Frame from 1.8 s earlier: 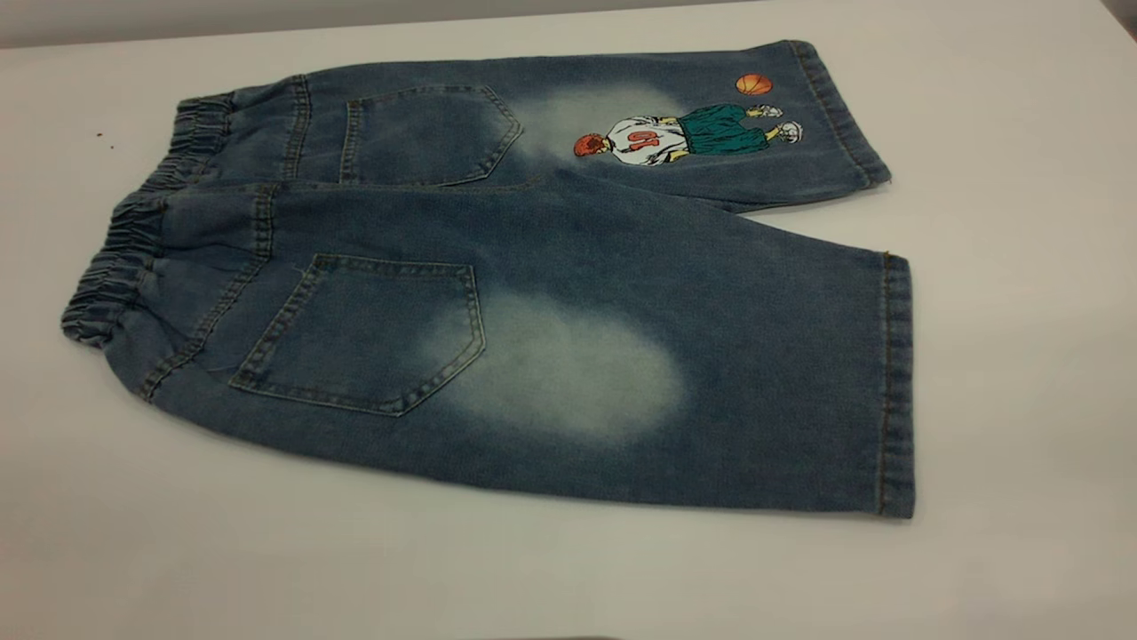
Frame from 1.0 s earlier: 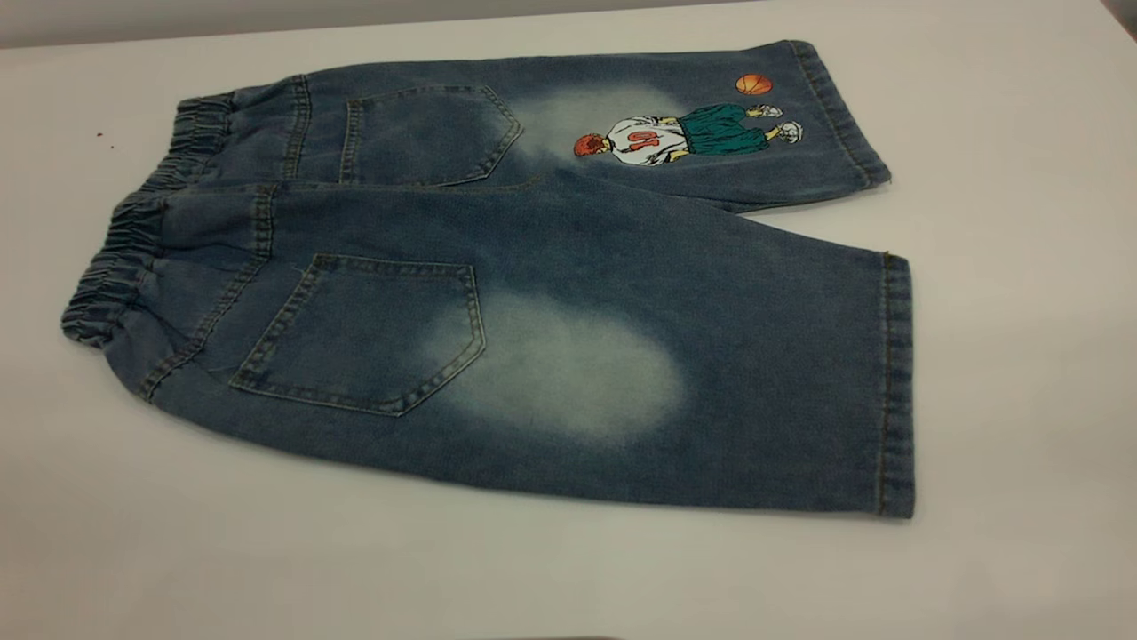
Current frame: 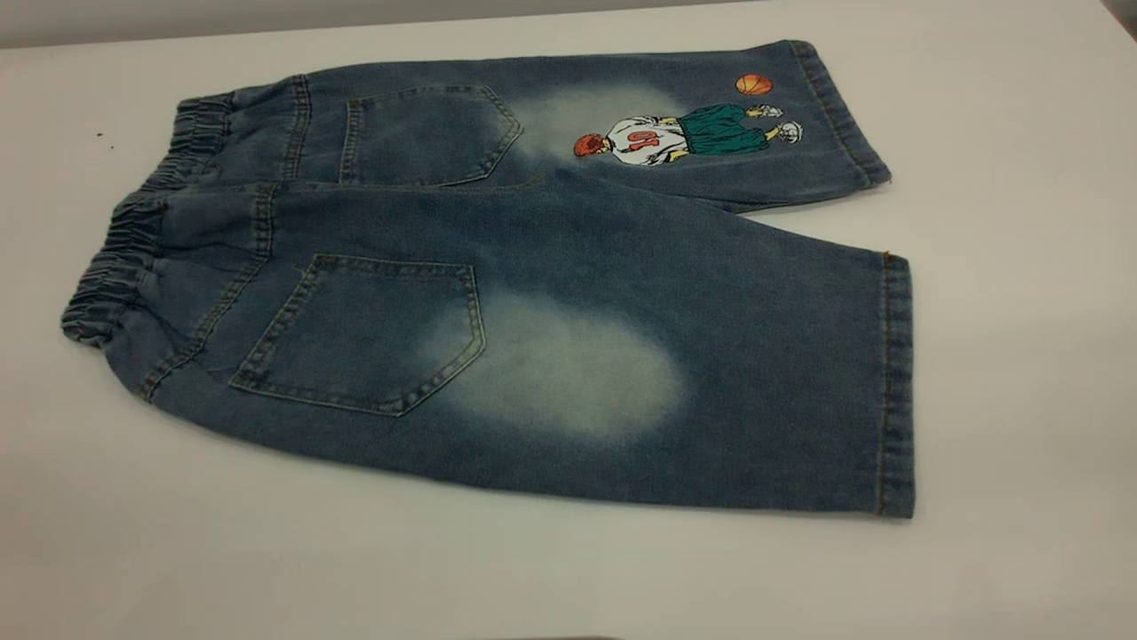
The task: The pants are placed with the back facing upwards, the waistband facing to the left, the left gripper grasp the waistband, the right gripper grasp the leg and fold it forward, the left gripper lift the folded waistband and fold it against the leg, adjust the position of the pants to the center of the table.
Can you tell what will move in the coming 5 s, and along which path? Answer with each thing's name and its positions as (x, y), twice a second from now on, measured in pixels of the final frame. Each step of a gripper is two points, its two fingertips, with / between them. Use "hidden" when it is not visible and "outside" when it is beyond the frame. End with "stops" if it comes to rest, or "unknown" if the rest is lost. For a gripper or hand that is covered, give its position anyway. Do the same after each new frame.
left gripper: outside outside outside outside outside (133, 307)/(36, 328) (160, 319)/(72, 339) (163, 315)/(114, 322) (160, 284)/(138, 287) (158, 267)/(144, 270) (158, 267)/(144, 270)
right gripper: outside outside outside (926, 199)/(1039, 215) (917, 167)/(1032, 182) (910, 143)/(1025, 157) (910, 142)/(1025, 156) (890, 255)/(1005, 271) (871, 410)/(984, 428) (834, 475)/(940, 495) (807, 457)/(881, 475)

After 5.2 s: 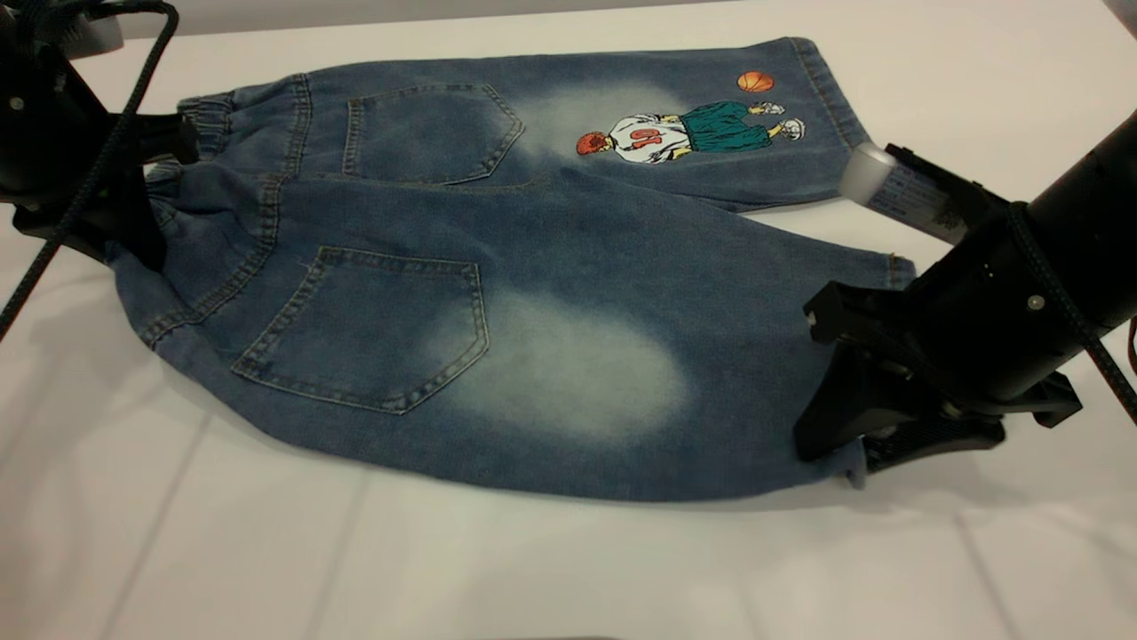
blue denim pants: (517, 274) (510, 248) (503, 222) (495, 196) (485, 174) (474, 152) stops
left gripper: (158, 267)/(144, 270) (158, 244)/(145, 247) (158, 221)/(145, 224) (163, 192)/(151, 197) (188, 138)/(178, 148) (188, 101)/(182, 120) (191, 82)/(162, 124) (205, 52)/(120, 113) (82, 105)/(5, 187) (85, 194)/(4, 270) (174, 196)/(96, 268)
right gripper: (803, 446)/(856, 462) (769, 291)/(807, 307) (736, 136)/(759, 152) (706, 14)/(716, 30) (692, 20)/(701, 36) (704, 25)/(711, 47) (730, 6)/(733, 45) (724, 0)/(700, 47) (714, 0)/(693, 57) stops

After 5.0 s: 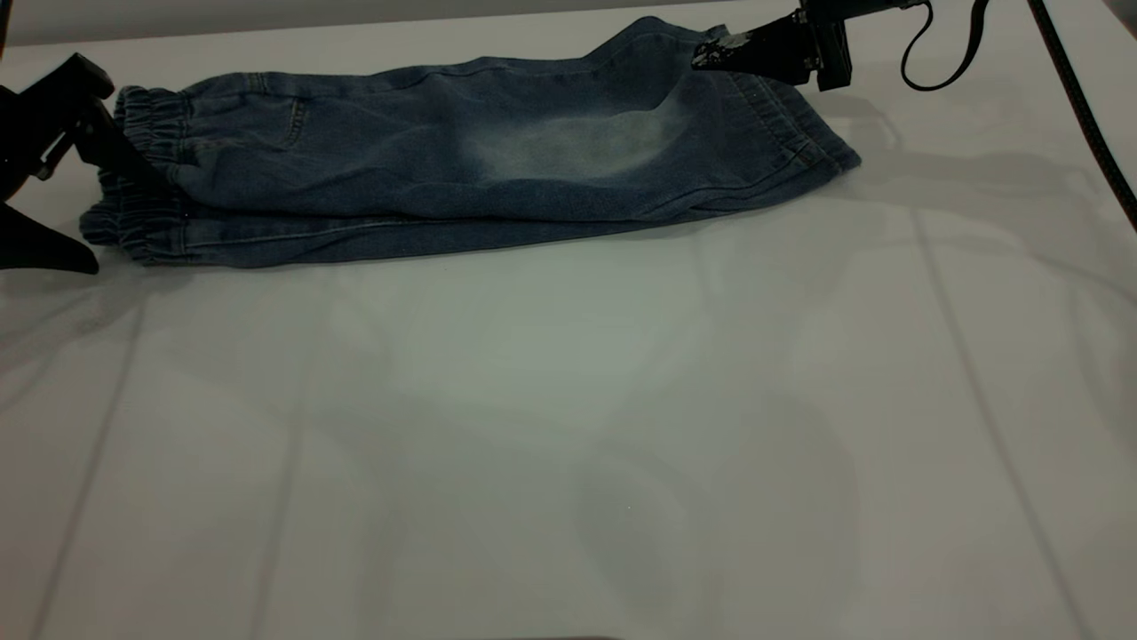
blue denim pants: (469, 149) (469, 149) (465, 151) (467, 146) (463, 145) (445, 151) (460, 147) (514, 152) (554, 163) (565, 173) (565, 167)
left gripper: (174, 196)/(96, 268) (181, 219)/(113, 296) (169, 224)/(123, 284) (157, 137)/(134, 170) (147, 71)/(142, 84) outside outside outside (584, 63)/(559, 71) (636, 85)/(567, 101) outside
right gripper: (714, 0)/(693, 62) (714, 0)/(693, 62) (696, 0)/(684, 71) (543, 59)/(582, 110) (405, 129)/(484, 162) (359, 171)/(442, 189) (462, 2)/(540, 23) outside outside outside outside

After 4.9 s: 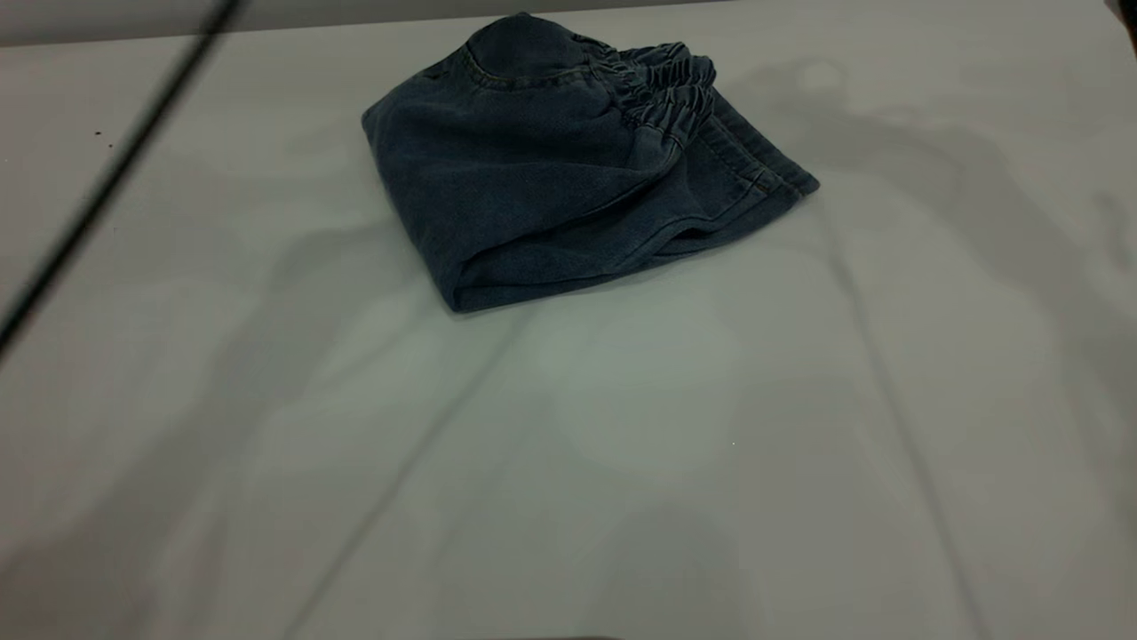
blue denim pants: (565, 167) (565, 168) (575, 183) (601, 220) (573, 234) stops
right gripper: outside outside (512, 138)/(594, 101) (543, 234)/(632, 208) (497, 178)/(592, 165) outside outside outside outside outside outside

